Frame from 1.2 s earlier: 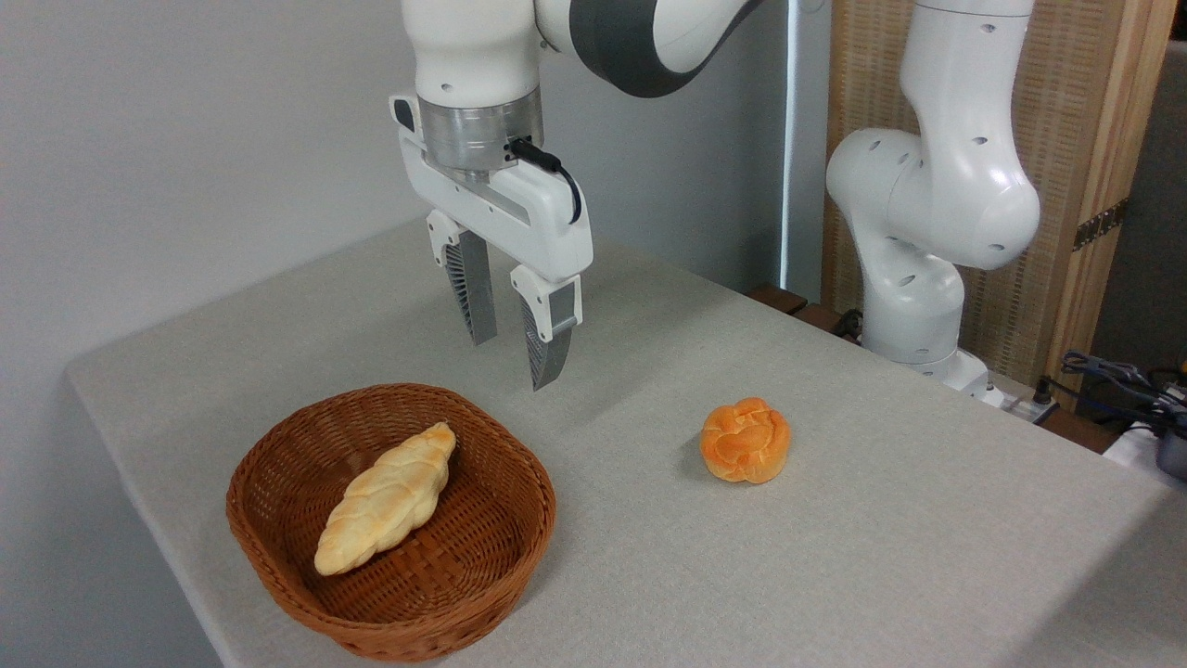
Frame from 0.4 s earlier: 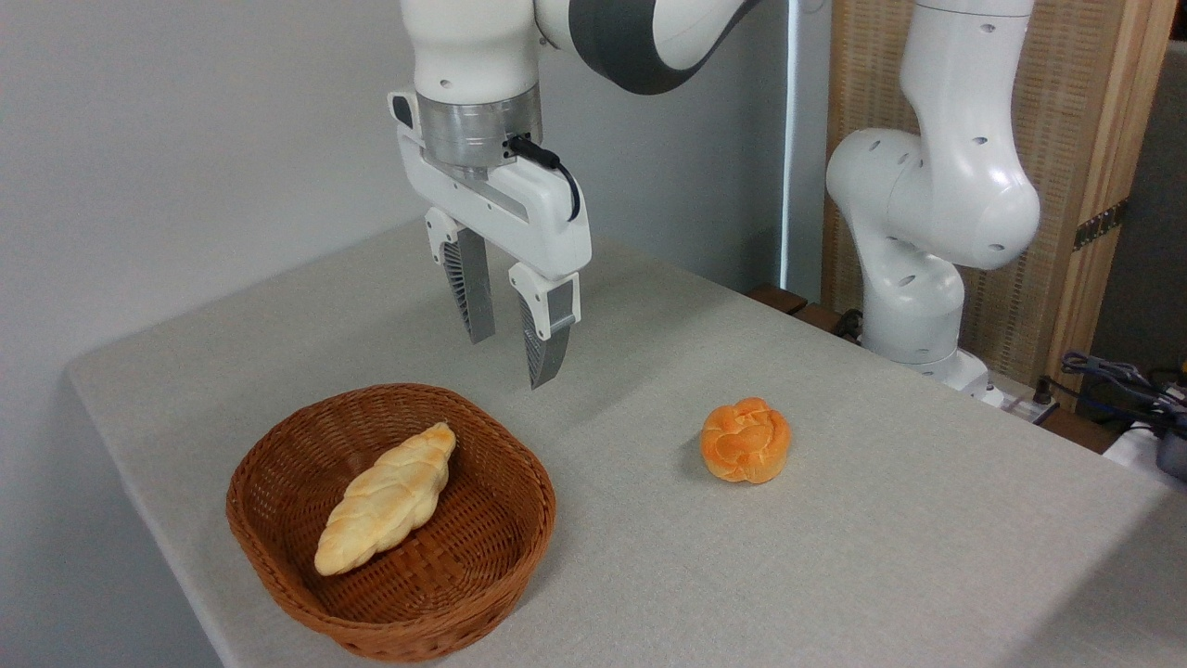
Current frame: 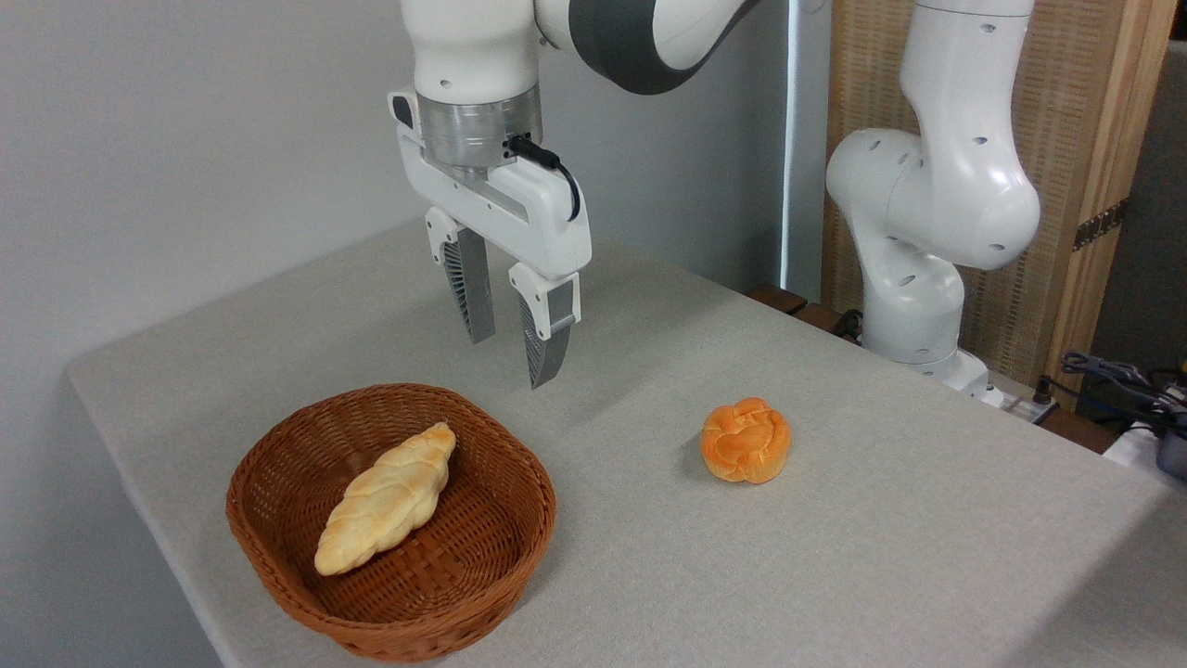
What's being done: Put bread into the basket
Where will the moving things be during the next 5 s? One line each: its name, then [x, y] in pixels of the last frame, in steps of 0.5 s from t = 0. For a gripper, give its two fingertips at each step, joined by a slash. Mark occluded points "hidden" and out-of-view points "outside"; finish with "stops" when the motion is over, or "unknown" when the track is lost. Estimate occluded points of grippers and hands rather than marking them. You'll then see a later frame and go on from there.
round orange bread roll: [746, 440] [746, 440] [746, 440] [746, 440] [746, 440] [746, 440] [747, 442] [735, 438] [654, 414] [497, 418] [453, 456]
robot gripper: [482, 338]/[542, 384] [494, 336]/[552, 381] [546, 333]/[601, 379] [635, 353]/[685, 402] [688, 393]/[733, 445] [706, 409]/[749, 464] [721, 421]/[753, 467] [718, 423]/[740, 458] [634, 395]/[658, 428] [478, 397]/[502, 430] [425, 424]/[460, 468]

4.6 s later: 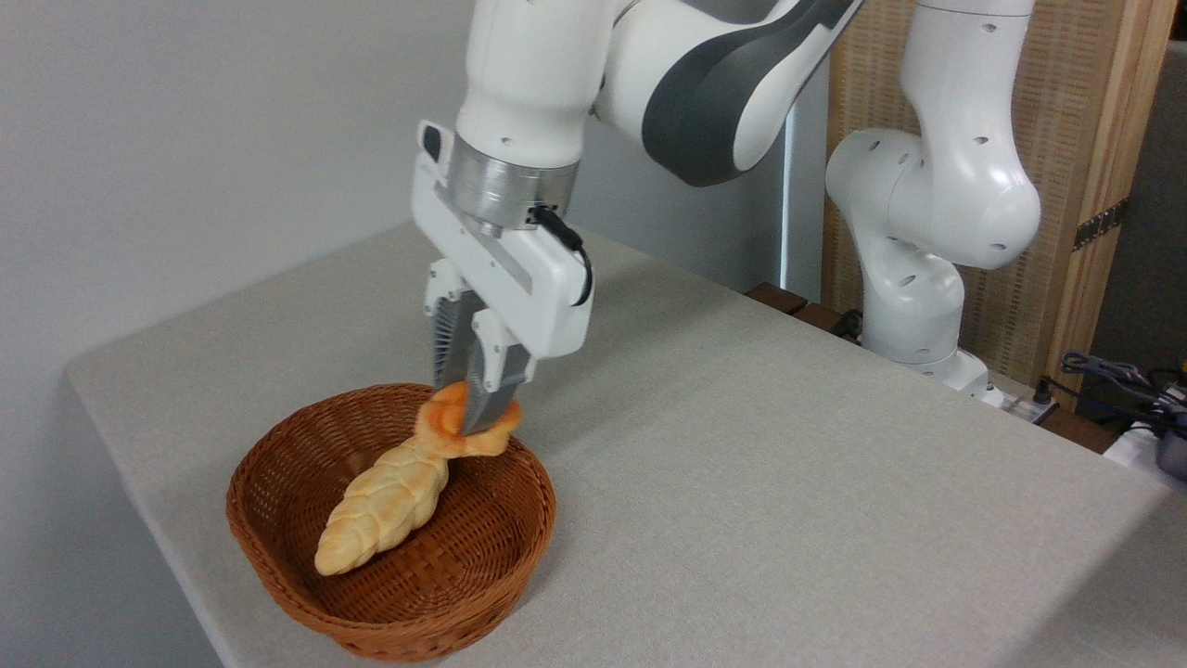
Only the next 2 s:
round orange bread roll: [467, 421] [450, 464] [442, 493] [444, 514] [441, 540]
robot gripper: [449, 399]/[473, 432] [419, 430]/[457, 476] [392, 438]/[443, 492] [405, 409]/[463, 463] [441, 392]/[504, 442]

